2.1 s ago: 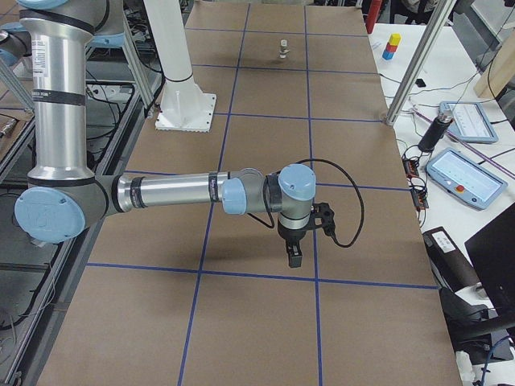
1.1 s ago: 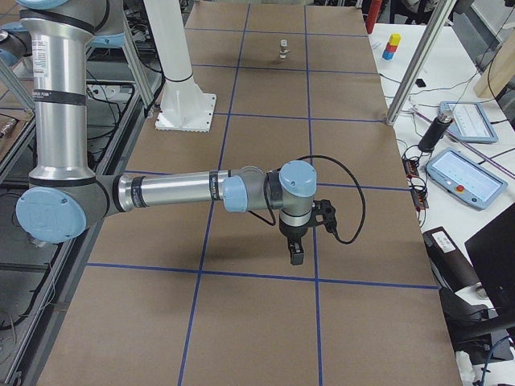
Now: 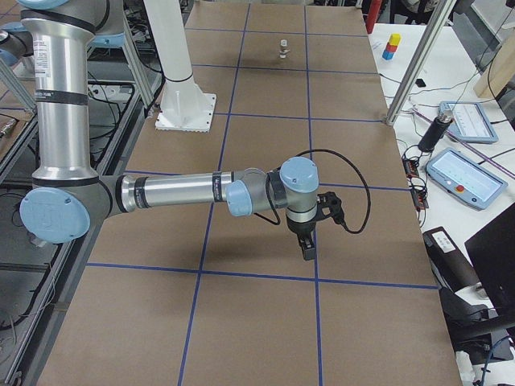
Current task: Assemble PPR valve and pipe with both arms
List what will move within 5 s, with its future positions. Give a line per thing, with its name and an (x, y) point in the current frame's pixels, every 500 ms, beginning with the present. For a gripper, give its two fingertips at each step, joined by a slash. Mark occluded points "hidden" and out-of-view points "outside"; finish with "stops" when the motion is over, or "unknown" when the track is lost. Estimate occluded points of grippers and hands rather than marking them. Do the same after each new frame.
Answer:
white PPR valve: (283, 49) (283, 49) (283, 49) (283, 49) (283, 49) (283, 49) (283, 58) (284, 68) (284, 79) (285, 95) (285, 107)
robot's left gripper: outside/(294, 2) (297, 19)/(293, 24) (291, 35)/(289, 42) (286, 44)/(283, 51) (284, 45)/(281, 52) (284, 46)/(282, 52) (284, 48)/(283, 51) (290, 51)/(289, 55) (286, 72)/(286, 76) (286, 94)/(288, 99) (283, 103)/(285, 109)

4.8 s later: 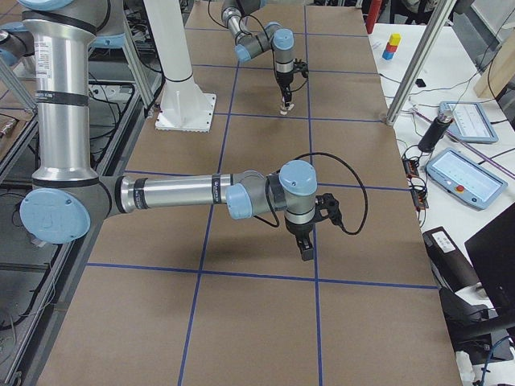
robot's left gripper: (285, 101)/(287, 106) (283, 106)/(284, 112) (282, 104)/(285, 113) (286, 84)/(287, 94) (294, 41)/(291, 51) outside/(297, 6) outside outside stops
robot's right gripper: (296, 231)/(305, 256) (296, 231)/(305, 256) (296, 231)/(305, 256) (297, 231)/(306, 256) (297, 221)/(305, 246) (292, 191)/(296, 215) (283, 174)/(283, 195) (269, 181)/(270, 202) (262, 180)/(261, 199) (257, 179)/(256, 196) (253, 184)/(252, 196)

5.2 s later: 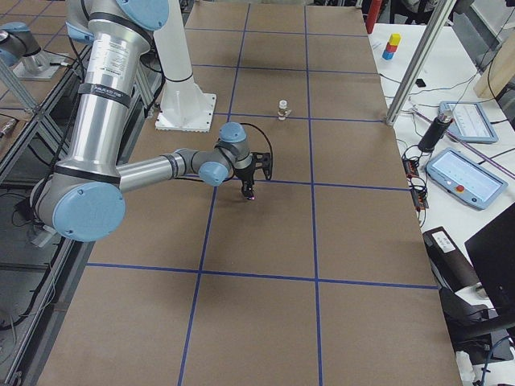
small metal pipe fitting: (251, 194) (251, 194) (258, 184) (269, 168) (280, 138) (283, 120) (285, 102) (285, 93) stops
robot's right gripper: (252, 185)/(251, 197) (251, 189)/(251, 195) (252, 185)/(252, 191) (265, 169)/(265, 174) (281, 134)/(280, 138) (286, 103)/(285, 107) (289, 86)/(288, 90) (285, 89)/(283, 92) stops

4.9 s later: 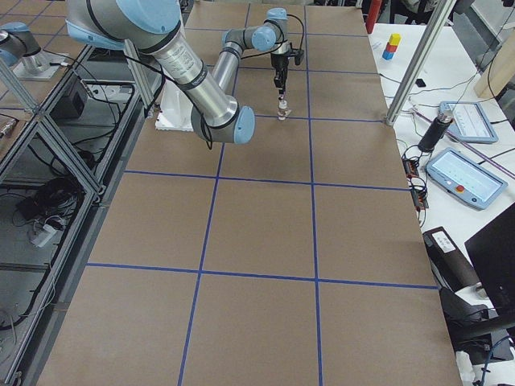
robot's left gripper: outside outside outside outside outside outside outside outside outside outside/(282, 1) outside/(278, 3)
robot's right gripper: (283, 92)/(281, 95) (284, 92)/(283, 95) (284, 93)/(282, 95) (283, 93)/(282, 96) (284, 94)/(283, 97) (284, 97)/(283, 100) (285, 95)/(282, 100) (297, 87)/(294, 97) (328, 96)/(329, 108) (345, 145)/(354, 161) (332, 200)/(342, 222)

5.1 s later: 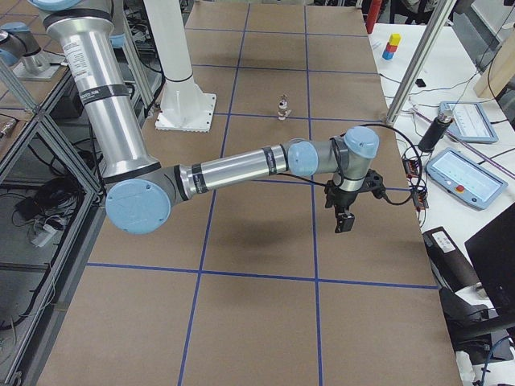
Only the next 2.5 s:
robot's right gripper: (328, 208)/(338, 231) (304, 240)/(309, 266) (285, 246)/(288, 273) stops

